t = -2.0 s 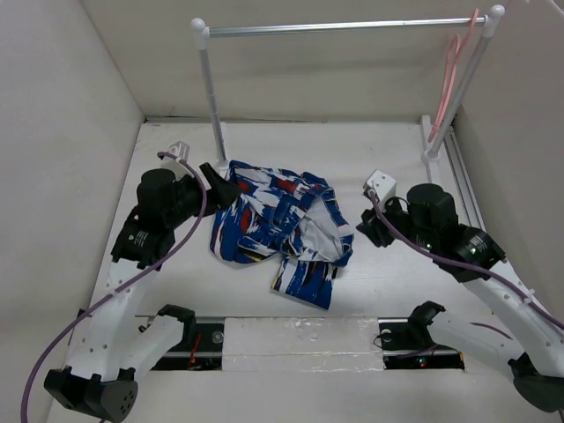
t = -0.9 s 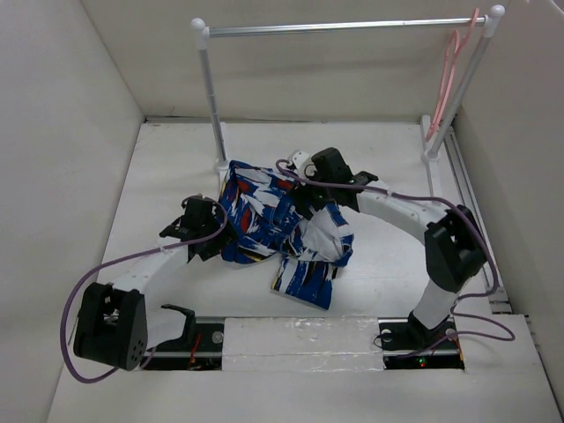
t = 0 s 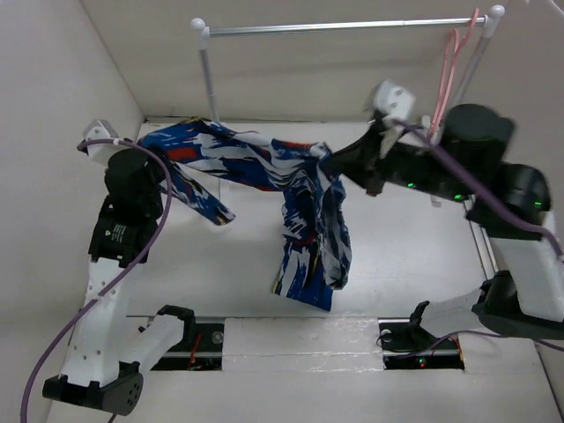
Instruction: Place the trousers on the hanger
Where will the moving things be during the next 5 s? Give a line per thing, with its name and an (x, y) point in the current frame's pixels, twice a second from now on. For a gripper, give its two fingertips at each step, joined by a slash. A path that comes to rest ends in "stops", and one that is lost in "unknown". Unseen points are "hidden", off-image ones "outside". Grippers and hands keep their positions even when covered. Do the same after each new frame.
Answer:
blue patterned trousers: (269, 196) (296, 208) (308, 214) (308, 214) (308, 214) (308, 212) (315, 202) (309, 206) (317, 221) stops
robot's left gripper: (154, 150)/(156, 148) (171, 134)/(184, 127) (259, 199)/(261, 198) (280, 285)/(305, 290) (299, 279)/(318, 283) (289, 272)/(292, 273) (219, 196)/(222, 195) (187, 206)/(195, 204) (143, 199)/(172, 186) (196, 187)/(225, 175) (196, 201)/(224, 189)
robot's right gripper: (323, 161)/(323, 161) (381, 166)/(381, 166) (364, 178)/(364, 178) (380, 250)/(402, 247) (381, 267)/(394, 269) (408, 241)/(408, 241) (452, 228)/(452, 228) (442, 228)/(442, 228) (430, 238)/(445, 242) (416, 198)/(438, 204) (409, 200)/(426, 206)

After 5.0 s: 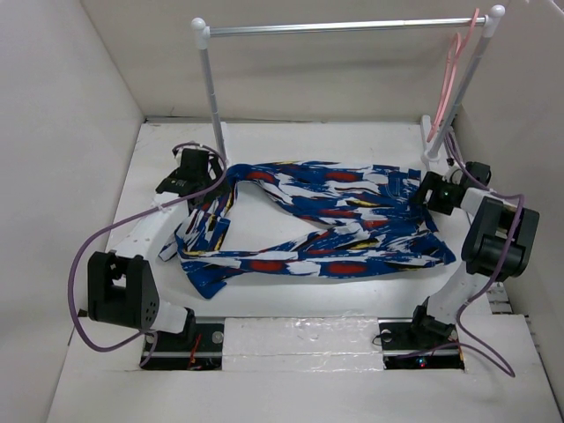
blue patterned trousers: (319, 224) (321, 224) (344, 222) (342, 221) (339, 220) (332, 217) (330, 219) (330, 219) (329, 214) (327, 213) (324, 231)
robot's left gripper: (196, 201)/(224, 189) (198, 203)/(221, 193) (198, 210)/(221, 203) (167, 240)/(181, 219) (173, 206)/(174, 204) (153, 169)/(155, 165) (150, 193)/(167, 175) (186, 223)/(206, 206) (202, 239)/(204, 238) (178, 202)/(180, 200) (145, 238)/(158, 219)
robot's right gripper: (409, 200)/(426, 206) (420, 198)/(421, 198) (442, 180)/(460, 189) (367, 196)/(374, 195) (324, 233)/(333, 225) (317, 249)/(326, 239) (307, 248)/(307, 248) (282, 254)/(291, 232) (262, 252)/(262, 252) (261, 254)/(261, 254) (290, 310)/(288, 295)

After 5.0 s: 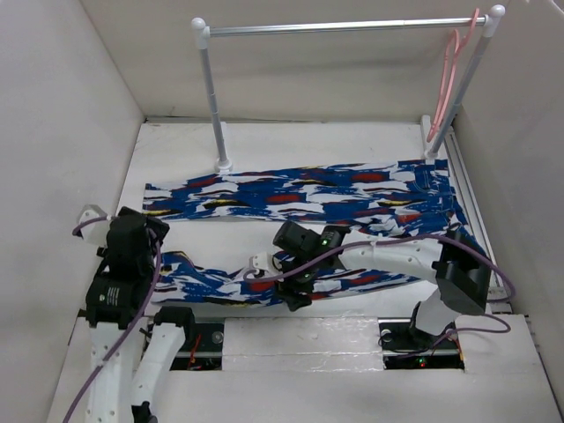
robot's left gripper: (145, 238)/(158, 219) (169, 236)/(183, 221) (176, 233)/(190, 219) (177, 234)/(192, 220) (179, 240)/(193, 224) (178, 252)/(189, 237) (150, 256)/(153, 247) (157, 265)/(159, 252) (148, 243)/(149, 240) (160, 227)/(161, 225) (173, 219)/(175, 217)
robot's right gripper: (290, 310)/(288, 295) (259, 263)/(261, 250) (261, 259)/(263, 252) (266, 265)/(266, 265) (266, 229)/(266, 229) (270, 221)/(270, 221) (332, 246)/(337, 238) (352, 254)/(360, 246) (379, 248)/(392, 245) (424, 247)/(434, 250) (459, 255)/(472, 267)

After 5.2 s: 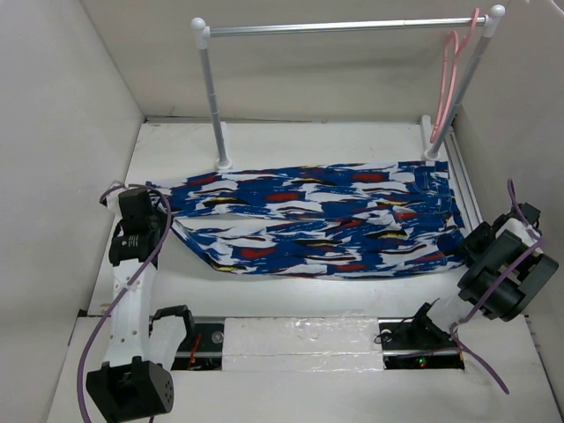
blue patterned trousers: (319, 221) (319, 215) (318, 200) (317, 193) stops
pink plastic hanger: (449, 75) (449, 75) (449, 75) (447, 73) (442, 70) (440, 68) (449, 77) (450, 77) (453, 76) stops
robot's left gripper: (163, 219)/(165, 217) (146, 226)/(147, 224) (137, 197)/(139, 195) (151, 180)/(157, 174) (143, 191)/(149, 184) (156, 211)/(161, 202) (162, 203)/(165, 198) (153, 197)/(154, 195) (147, 227)/(153, 216) (146, 237)/(158, 213) (153, 220)/(153, 218)
robot's right gripper: (457, 254)/(468, 266) (464, 255)/(464, 256) (462, 172)/(463, 172) (440, 153)/(454, 160) (446, 171)/(446, 171) (355, 196)/(357, 196) (334, 224)/(337, 223) (330, 230)/(332, 229) (332, 224)/(336, 221) (363, 223)/(381, 222) (382, 210)/(388, 214)

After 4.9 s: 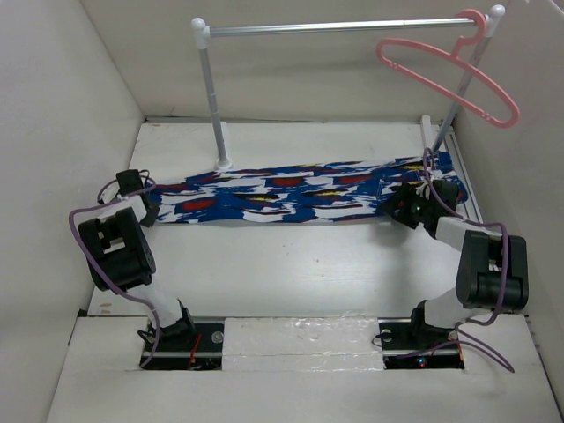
blue patterned trousers: (315, 192) (311, 206) (308, 221) (307, 221) (307, 221) (304, 222) (284, 223) (284, 215) (325, 208) (303, 216) (261, 231)
robot's left gripper: (153, 221)/(154, 218) (145, 226)/(146, 224) (129, 247)/(137, 232) (239, 203)/(255, 196) (252, 221)/(267, 216) (244, 227)/(257, 223) (262, 237)/(264, 237) (295, 255)/(297, 255) (351, 254)/(353, 255) (205, 161)/(207, 160) (143, 147)/(151, 139)
robot's right gripper: (378, 208)/(391, 215) (391, 229)/(391, 229) (391, 245)/(412, 254) (432, 226)/(445, 246) (437, 216)/(448, 237) (438, 219)/(438, 219) (388, 197)/(388, 197) (411, 163)/(411, 163) (426, 137)/(426, 137) (316, 142)/(316, 142) (192, 234)/(206, 220)

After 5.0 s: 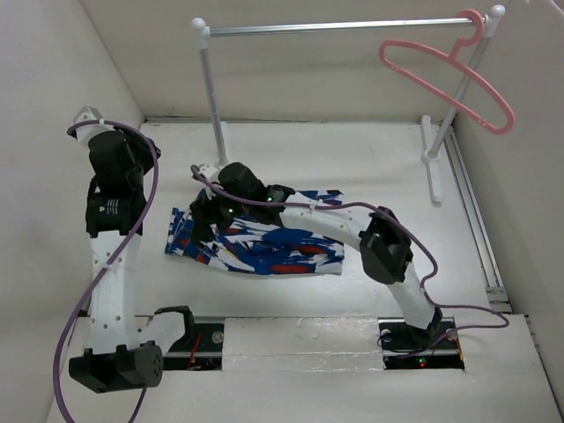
pink plastic hanger: (452, 75) (451, 76) (449, 77) (448, 77) (449, 77) (446, 73) (440, 67) (443, 71) (429, 107) (401, 144) (381, 166)
robot's left gripper: (143, 147)/(151, 139) (208, 211)/(216, 205) (192, 228)/(196, 221) (209, 168)/(210, 167) (292, 189)/(301, 189) (289, 207)/(302, 208) (288, 202)/(307, 203) (306, 169)/(326, 169) (348, 153)/(369, 153) (385, 162)/(405, 161) (390, 173)/(400, 172)
robot's right gripper: (192, 235)/(206, 220) (303, 226)/(303, 226) (330, 252)/(330, 252) (335, 163)/(335, 163) (475, 73)/(514, 65) (454, 109)/(475, 105) (451, 105)/(452, 105) (457, 109)/(457, 109) (445, 139)/(446, 139) (409, 183)/(409, 183) (394, 200)/(395, 200)

